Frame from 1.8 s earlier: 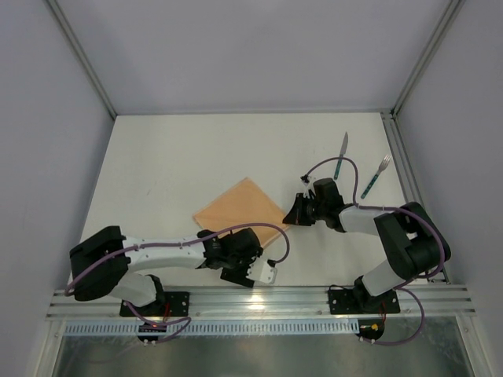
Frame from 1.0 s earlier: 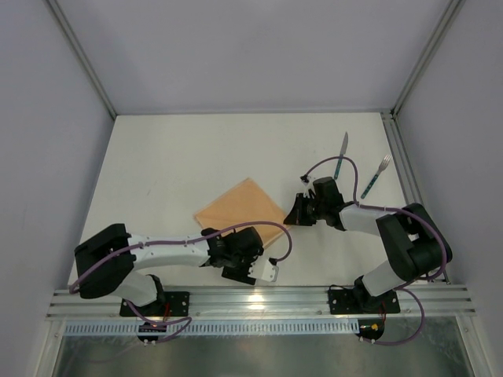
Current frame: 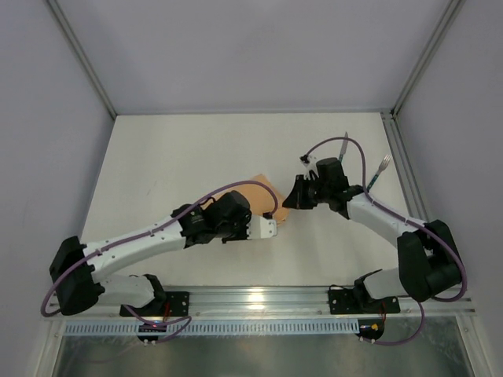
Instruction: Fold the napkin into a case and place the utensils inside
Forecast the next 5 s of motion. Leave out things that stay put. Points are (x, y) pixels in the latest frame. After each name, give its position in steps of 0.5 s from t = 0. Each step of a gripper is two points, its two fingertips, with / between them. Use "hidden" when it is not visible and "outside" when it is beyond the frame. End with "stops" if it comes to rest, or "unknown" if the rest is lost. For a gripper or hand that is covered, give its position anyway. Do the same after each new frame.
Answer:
peach cloth napkin: (248, 207) (251, 203) (278, 202) (315, 197) (347, 206) (311, 204) (268, 199) (253, 198) (243, 201) (238, 203) (237, 203)
robot's left gripper: (241, 228)/(241, 228) (235, 214)/(235, 214) (268, 202)/(268, 202) (309, 206)/(309, 206) (346, 211)/(346, 211) (270, 200)/(270, 200) (228, 198)/(228, 198) (212, 207)/(212, 207) (198, 210)/(199, 210) (190, 216)/(195, 214) (183, 193)/(190, 192)
robot's right gripper: (284, 205)/(284, 205) (284, 182)/(285, 182) (316, 172)/(316, 172) (350, 161)/(351, 161) (378, 166)/(378, 166) (301, 162)/(301, 162) (256, 162)/(257, 162) (232, 162)/(238, 162) (224, 150)/(237, 149) (242, 166)/(256, 164) (274, 192)/(286, 192)

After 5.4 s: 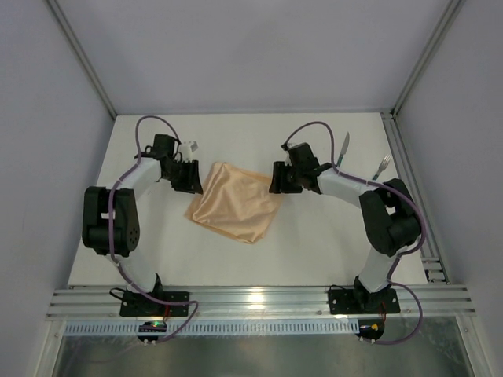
peach cloth napkin: (237, 203) (237, 203) (233, 200) (227, 192) (225, 193) (225, 193) (225, 193) (225, 194) (225, 194) (225, 196) (225, 198)
robot's left gripper: (196, 192)/(203, 192) (202, 190)/(211, 190) (208, 192)/(209, 192) (201, 182)/(201, 182) (198, 186)/(199, 186) (194, 186)/(201, 187) (189, 204)/(197, 205) (190, 211)/(197, 212) (194, 213)/(194, 213) (191, 212)/(191, 212) (188, 217)/(188, 217)
robot's right gripper: (271, 191)/(282, 191) (273, 196)/(281, 196) (272, 189)/(272, 189) (266, 176)/(266, 176) (260, 176)/(267, 176) (257, 209)/(269, 205) (250, 218)/(261, 216) (245, 229)/(254, 228) (249, 227)/(252, 227) (252, 227)/(252, 227) (254, 229)/(254, 229)

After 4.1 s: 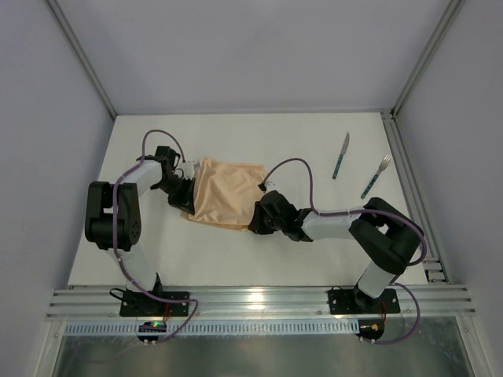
robot's left gripper: (195, 213)/(195, 213) (191, 212)/(191, 212) (188, 218)/(188, 218) (178, 213)/(184, 219) (186, 213)/(190, 227) (187, 217)/(188, 231) (187, 224)/(187, 224) (189, 224)/(189, 224) (188, 224)/(188, 224) (188, 222)/(188, 222) (189, 230)/(189, 230)
robot's right gripper: (250, 227)/(251, 227) (252, 228)/(252, 228) (254, 229)/(254, 229) (254, 233)/(254, 233) (253, 233)/(253, 233) (254, 232)/(254, 232) (256, 230)/(257, 229) (261, 235)/(267, 234) (252, 230)/(257, 229) (259, 227)/(259, 227) (264, 225)/(264, 225)

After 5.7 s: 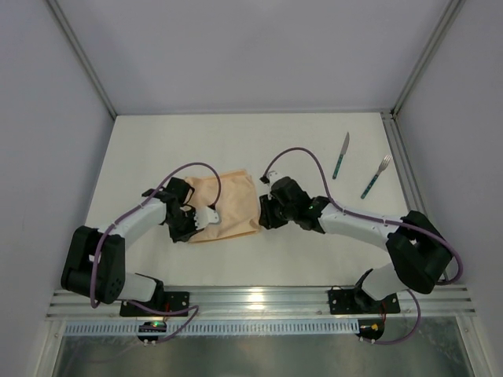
robot's left gripper: (186, 239)/(187, 241) (186, 236)/(187, 244) (192, 232)/(195, 237) (184, 234)/(187, 238) (193, 198)/(196, 201) (193, 195)/(195, 197) (190, 195)/(194, 198) (185, 181)/(195, 185) (183, 183)/(190, 185) (187, 183)/(187, 183) (187, 184)/(187, 184)
robot's right gripper: (260, 222)/(265, 220) (250, 223)/(250, 223) (254, 226)/(254, 226) (256, 229)/(256, 229) (246, 193)/(247, 193) (247, 202)/(248, 202) (251, 199)/(254, 199) (261, 213)/(268, 212) (258, 225)/(265, 224) (256, 224)/(260, 223) (254, 221)/(261, 220)

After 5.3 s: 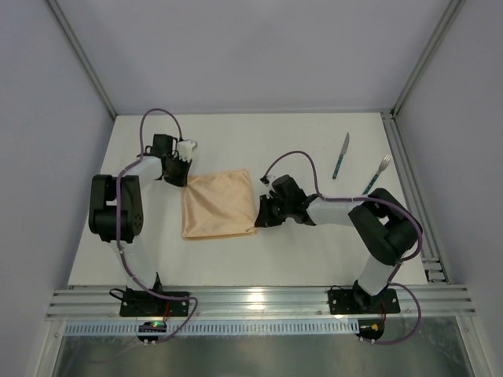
peach cloth napkin: (219, 204) (221, 215) (221, 217) (221, 217) (221, 216) (223, 214) stops
robot's left gripper: (186, 185)/(186, 185) (183, 196)/(184, 196) (174, 188)/(183, 193) (195, 231)/(201, 249) (193, 253)/(192, 276) (190, 244)/(191, 262) (202, 239)/(204, 260) (198, 242)/(199, 263) (198, 241)/(199, 259) (198, 241)/(199, 254) (200, 238)/(201, 251)
robot's right gripper: (256, 225)/(256, 225) (261, 230)/(261, 230) (261, 235)/(261, 235) (260, 235)/(260, 235) (260, 235)/(260, 235) (262, 233)/(262, 232) (266, 222)/(267, 222) stops

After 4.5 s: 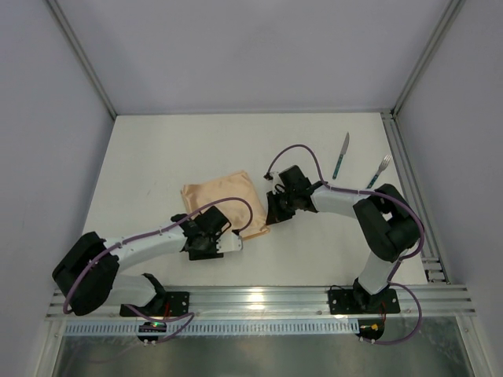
peach cloth napkin: (225, 210) (225, 210) (225, 211) (225, 214) (225, 215) (225, 216) (229, 223) (234, 234) (235, 232) stops
robot's left gripper: (198, 241)/(199, 254) (200, 237)/(201, 251) (203, 244)/(203, 244) (204, 247)/(204, 247) (204, 248)/(204, 248) (202, 248)/(202, 248) (201, 250)/(201, 250) (190, 260)/(190, 262) (195, 250)/(195, 270) (210, 242)/(212, 269) (205, 245)/(205, 246)
robot's right gripper: (267, 223)/(268, 223) (267, 224)/(268, 223) (268, 225)/(272, 223) (258, 235)/(264, 216) (253, 255)/(253, 233) (250, 244)/(252, 230) (255, 244)/(255, 244) (250, 269)/(250, 269) (253, 264)/(253, 264) (252, 255)/(252, 255) (254, 256)/(254, 256)

